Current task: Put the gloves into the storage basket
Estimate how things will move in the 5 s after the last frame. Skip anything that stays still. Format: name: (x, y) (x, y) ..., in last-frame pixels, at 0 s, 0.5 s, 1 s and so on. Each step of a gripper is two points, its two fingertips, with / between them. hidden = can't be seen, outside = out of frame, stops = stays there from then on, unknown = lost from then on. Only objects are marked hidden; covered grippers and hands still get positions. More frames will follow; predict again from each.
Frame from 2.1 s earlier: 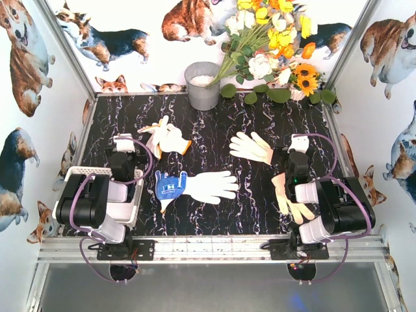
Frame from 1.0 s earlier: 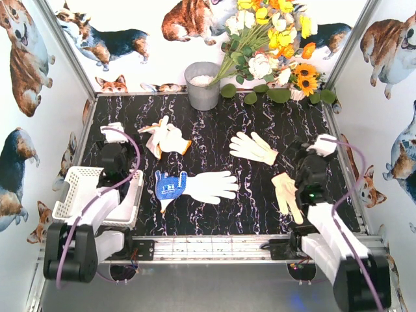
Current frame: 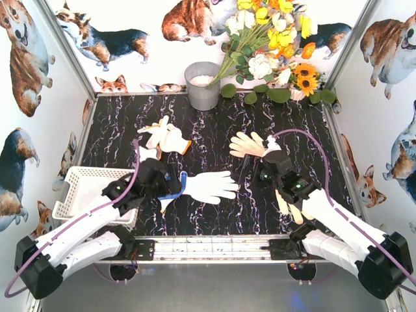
blue-dotted white work glove: (169, 189) (169, 189) (173, 186) (180, 182) (195, 175) (209, 169) (211, 168) (212, 168) (233, 165) (243, 168) (244, 173)
robot's left gripper: (162, 189)/(181, 185) (159, 202)/(174, 197) (164, 198)/(170, 196) (179, 180)/(179, 180) (198, 172)/(199, 172) (207, 166)/(207, 166) (204, 166)/(204, 166) (203, 165)/(203, 165) (190, 172)/(205, 168) (205, 185)/(220, 182) (207, 187)/(224, 184)
robot's right gripper: (232, 176)/(250, 179) (227, 180)/(244, 183) (227, 181)/(244, 181) (224, 187)/(239, 189) (212, 187)/(224, 192) (205, 173)/(213, 172) (203, 173)/(206, 171) (209, 174)/(209, 174) (228, 159)/(228, 159) (249, 156)/(249, 156) (244, 163)/(244, 163)

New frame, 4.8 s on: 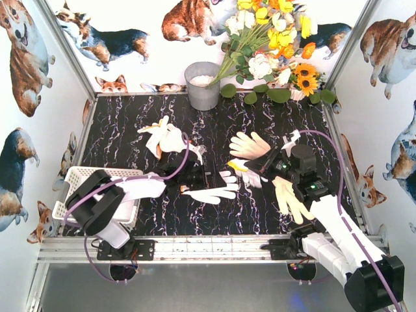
blue-dotted white work glove: (246, 172) (240, 175) (225, 159) (213, 166) (216, 184) (220, 192) (220, 192) (223, 192) (230, 192) (233, 192) (228, 192)
blue-dotted white work glove: (209, 187) (196, 185) (185, 183) stops
robot's left gripper: (210, 188)/(226, 185) (182, 179)/(198, 174) (169, 171)/(187, 165) (162, 164)/(180, 159) (178, 177)/(195, 176) (198, 183)/(212, 182) (205, 187)/(214, 186) (207, 190)/(214, 189) (218, 184)/(223, 184) (225, 193)/(230, 193) (217, 192)/(222, 192)
robot's right gripper: (246, 163)/(246, 163) (237, 165)/(237, 165) (223, 149)/(223, 149) (216, 171)/(216, 171) (217, 203)/(217, 203) (225, 197)/(235, 201) (229, 203)/(237, 207) (232, 202)/(233, 202) (242, 202)/(242, 202) (243, 204)/(243, 204) (237, 202)/(237, 202)

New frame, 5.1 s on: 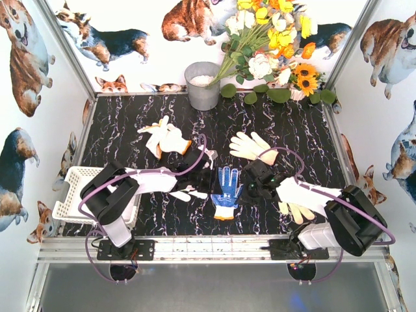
blue-dotted white work glove: (185, 183) (185, 183) (185, 183) (185, 183) (185, 182) (182, 176) (184, 166) hidden hidden hidden (208, 173)
robot's left gripper: (217, 192)/(221, 193) (212, 176)/(226, 179) (172, 164)/(188, 164) (158, 169)/(168, 168) (165, 172)/(168, 171) (165, 158)/(165, 158) (180, 148)/(180, 148) (199, 144)/(199, 144) (203, 143)/(203, 143) (203, 140)/(203, 140) (180, 139)/(189, 126)
robot's right gripper: (237, 202)/(237, 203) (241, 193)/(250, 196) (232, 196)/(237, 198) (233, 196)/(238, 198) (233, 196)/(238, 198) (230, 193)/(236, 195) (201, 182)/(212, 181) (198, 173)/(212, 167) (199, 169)/(214, 162) (205, 160)/(206, 159) (207, 166)/(207, 166)

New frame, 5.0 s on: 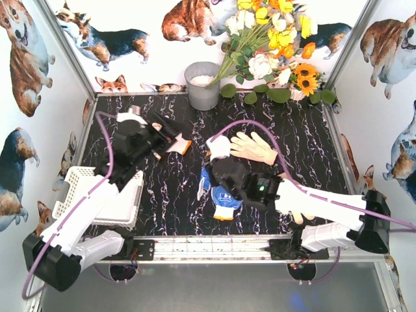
blue-dotted white work glove: (208, 173) (216, 180) (213, 194) (215, 197) (217, 197) (214, 184) (210, 165) (212, 165) (217, 169) (220, 166) (220, 165)
robot's left gripper: (178, 138)/(187, 125) (175, 139)/(190, 148) (194, 152)/(197, 171) (215, 177)/(209, 194) (214, 183)/(213, 186) (215, 173)/(215, 173) (213, 156)/(213, 156) (214, 156)/(214, 156) (222, 161)/(222, 161) (224, 156)/(224, 156) (225, 155)/(225, 155)
robot's right gripper: (208, 166)/(208, 166) (217, 168)/(217, 168) (215, 186)/(215, 186) (215, 190)/(215, 190) (219, 192)/(219, 192) (222, 183)/(231, 176) (229, 159)/(240, 167) (235, 149)/(240, 165) (231, 151)/(235, 166) (229, 163)/(233, 177) (230, 166)/(231, 169)

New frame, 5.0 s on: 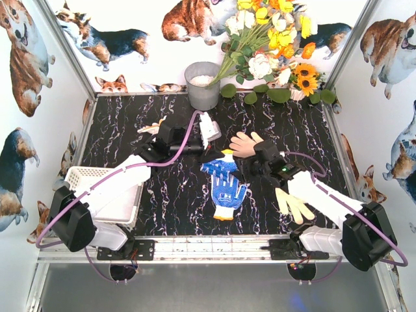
blue-dotted white work glove: (220, 166) (225, 158) (234, 146) (233, 155) (230, 167) (229, 170) (229, 178) (229, 181) stops
robot's left gripper: (225, 155)/(225, 155) (227, 149)/(227, 149) (234, 133)/(234, 133) (230, 141)/(230, 141) (227, 157)/(227, 157) (224, 160)/(224, 160) (226, 180)/(226, 180) (220, 195)/(221, 197) (217, 199)/(218, 201) stops
robot's right gripper: (230, 166)/(231, 171) (236, 156)/(236, 156) (246, 146)/(246, 146) (241, 148)/(241, 148) (237, 165)/(237, 165) (231, 161)/(231, 161) (228, 177)/(229, 178) (234, 186)/(239, 191) (238, 178)/(246, 183) (237, 180)/(244, 183) (235, 178)/(242, 179)

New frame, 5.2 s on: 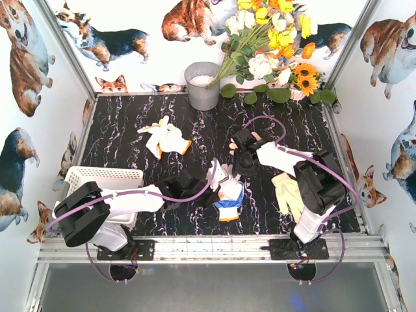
blue-dotted white work glove: (228, 184) (227, 183) (226, 181) (225, 182) (223, 185) (220, 188) (220, 190) stops
robot's left gripper: (220, 200)/(220, 200) (219, 198)/(219, 198) (220, 192)/(220, 192) (225, 193)/(225, 193) (230, 195)/(230, 195) (230, 198)/(230, 198) (229, 196)/(234, 204) (213, 177)/(228, 188) (196, 176)/(205, 178) (198, 178)/(203, 179) (202, 178)/(202, 178)
robot's right gripper: (235, 176)/(242, 177) (236, 174)/(237, 175) (233, 173)/(233, 173) (228, 170)/(228, 170) (222, 167)/(222, 167) (220, 169)/(220, 169) (218, 168)/(221, 169) (225, 169)/(232, 170) (232, 196)/(239, 198) (235, 202)/(242, 204) (235, 204)/(237, 205)

